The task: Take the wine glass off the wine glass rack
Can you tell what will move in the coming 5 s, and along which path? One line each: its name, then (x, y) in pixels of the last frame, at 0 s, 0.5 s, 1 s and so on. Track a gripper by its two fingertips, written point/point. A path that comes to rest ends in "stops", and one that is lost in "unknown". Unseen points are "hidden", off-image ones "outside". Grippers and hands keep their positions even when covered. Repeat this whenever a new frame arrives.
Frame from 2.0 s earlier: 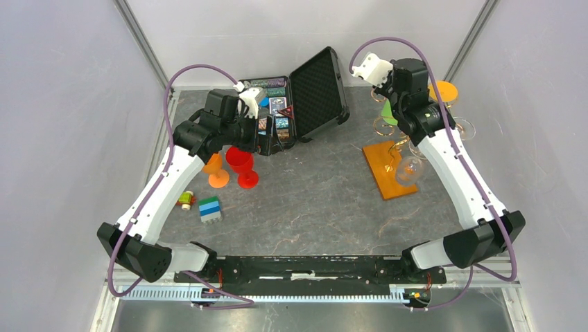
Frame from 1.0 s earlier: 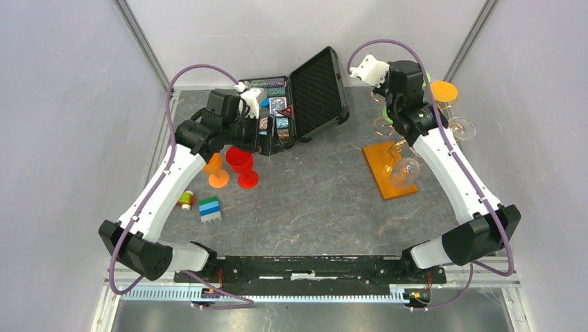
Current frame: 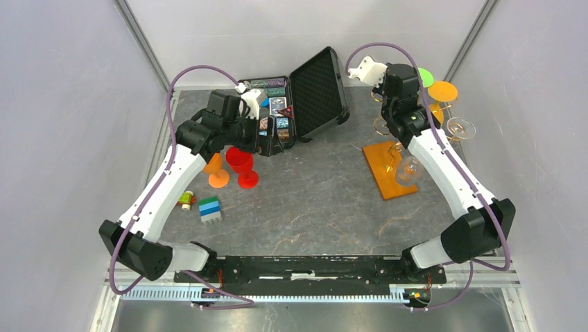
green wine glass: (410, 97) (410, 97) (409, 98) (397, 101) (378, 98) (358, 89) (330, 89) (312, 105) (303, 111) (295, 118) (287, 133)
robot's left gripper: (260, 145)/(282, 150) (260, 144)/(283, 149) (261, 143)/(284, 148) (262, 144)/(284, 149) (263, 142)/(285, 146) (270, 135)/(290, 135) (285, 125)/(297, 122) (273, 121)/(282, 119) (279, 122)/(283, 117) (284, 120)/(284, 120) (278, 132)/(278, 132)
robot's right gripper: (411, 78)/(414, 73) (413, 75)/(413, 75) (415, 75)/(415, 75) (405, 77)/(405, 77) (390, 74)/(390, 74) (376, 66)/(376, 66) (364, 65)/(364, 65) (343, 82)/(343, 82) (334, 90)/(334, 90) (325, 99)/(325, 99) (318, 108)/(334, 98)

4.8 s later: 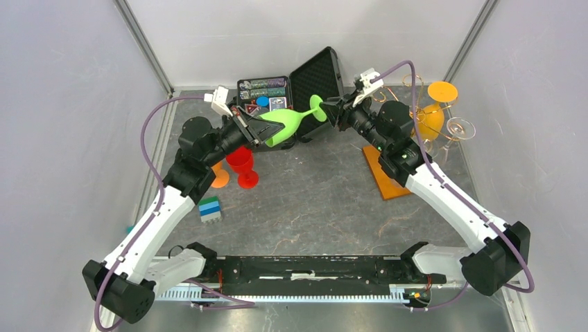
green wine glass: (291, 121) (282, 147) (278, 167) stops
robot's left gripper: (283, 124)/(283, 124) (275, 145)/(275, 145) (286, 170)/(286, 170) (285, 174)/(285, 174) (279, 167)/(284, 168) (275, 145)/(295, 152) (290, 133)/(313, 143) (299, 129)/(320, 139) (307, 128)/(327, 138) stops
robot's right gripper: (321, 104)/(326, 100) (331, 119)/(352, 103) (361, 135)/(386, 117) (371, 140)/(398, 123) (378, 142)/(406, 126) (391, 136)/(423, 120) (420, 141)/(456, 130) (421, 132)/(459, 131) (388, 94)/(423, 90) (416, 87)/(440, 92) (427, 118)/(449, 129)

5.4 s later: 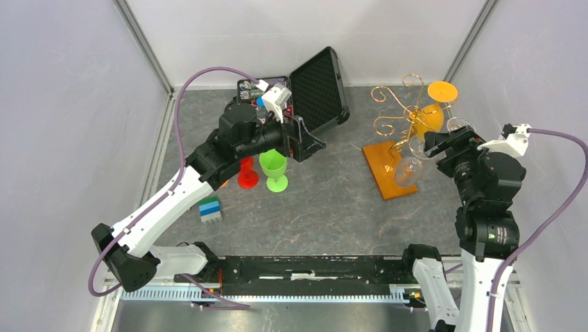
clear wine glass: (413, 162) (414, 162) (419, 161) (420, 158) (416, 152) (420, 147) (430, 150) (437, 154) (419, 158) (402, 162) (403, 161)
robot's left gripper: (305, 133)/(325, 144) (305, 135)/(324, 145) (305, 134)/(324, 144) (304, 134)/(324, 144) (305, 132)/(324, 142) (306, 131)/(325, 141) (307, 132)/(326, 143) (314, 133)/(330, 145) (352, 157)/(351, 190) (392, 165)/(388, 196) (409, 151)/(410, 177)
robot's right gripper: (428, 132)/(447, 147) (430, 143)/(437, 150) (436, 140)/(436, 140) (431, 139)/(431, 139) (424, 136)/(424, 136) (434, 125)/(434, 125) (451, 131)/(451, 131) (456, 143)/(456, 143) (430, 149)/(430, 149) (423, 147)/(423, 147) (425, 144)/(425, 144)

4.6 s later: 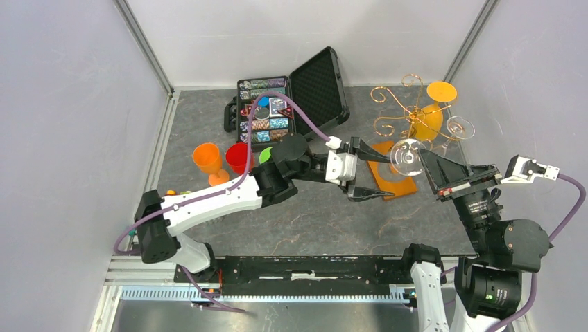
clear wine glass: (402, 162) (403, 160) (404, 158) (405, 157) (361, 117) (324, 105) (317, 92) (317, 74) (316, 66) (313, 71) (311, 80)
robot's left gripper: (398, 164)/(395, 192) (409, 148)/(411, 174) (415, 152)/(416, 162) (416, 159)/(416, 159) (381, 109)/(381, 109) (302, 63)/(302, 63) (314, 60)/(314, 60) (303, 39)/(303, 39) (299, 33)/(299, 33) (297, 44)/(297, 44) (292, 57)/(292, 57)
robot's right gripper: (423, 147)/(423, 147) (424, 144)/(424, 144) (423, 143)/(423, 143) (425, 136)/(424, 143) (418, 134)/(426, 141) (411, 143)/(416, 136) (416, 107)/(416, 97) (358, 92)/(361, 89) (331, 94)/(337, 92) (329, 95)/(331, 93) (325, 96)/(326, 95)

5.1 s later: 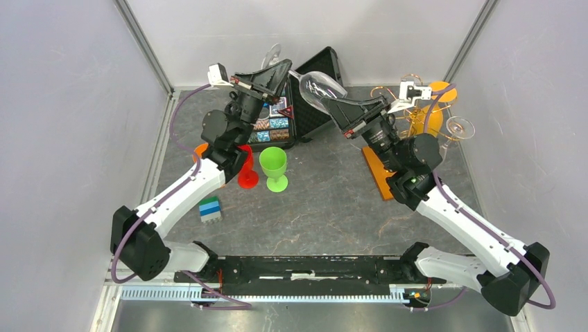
clear wine glass: (311, 83) (314, 91) (316, 110) (308, 128) hidden hidden (309, 161) stops
robot's left gripper: (290, 60)/(290, 60) (292, 87)/(288, 82) (272, 120)/(285, 122) (239, 123)/(260, 123) (237, 128)/(261, 128) (202, 133)/(226, 125) (202, 135)/(226, 126) (202, 134)/(226, 126) (211, 133)/(235, 127) (223, 132)/(247, 129) (226, 132)/(250, 129)
robot's right gripper: (323, 97)/(324, 96) (326, 104)/(326, 104) (330, 109)/(330, 109) (310, 148)/(310, 148) (306, 170)/(306, 170) (304, 178)/(304, 178) (300, 172)/(302, 169) (291, 156)/(299, 145) (353, 99)/(382, 81) (430, 100)/(456, 92) (424, 101)/(443, 91)

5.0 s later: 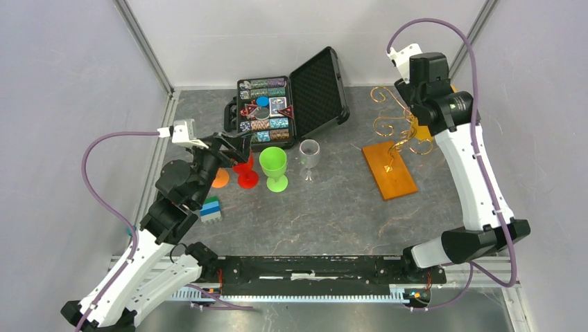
yellow-orange wine glass: (434, 112) (434, 112) (431, 112) (427, 111) (430, 111) (435, 113) (431, 112) (430, 109) (430, 98) (429, 79) (420, 51)
robot's left gripper: (226, 132)/(250, 129) (227, 132)/(251, 129) (227, 132)/(251, 129) (227, 132)/(251, 129) (227, 132)/(251, 129) (229, 132)/(253, 130) (229, 132)/(253, 129) (231, 131)/(255, 129) (231, 131)/(255, 129) (231, 131)/(255, 129) (243, 132)/(266, 133)
robot's right gripper: (424, 101)/(443, 91) (429, 95)/(442, 86) (434, 96)/(439, 92) (445, 89)/(445, 89) (455, 94)/(455, 94) (450, 96)/(450, 96) (443, 94)/(443, 94) (440, 91)/(440, 91) (439, 79)/(439, 79) (446, 61)/(446, 61) (449, 43)/(449, 43)

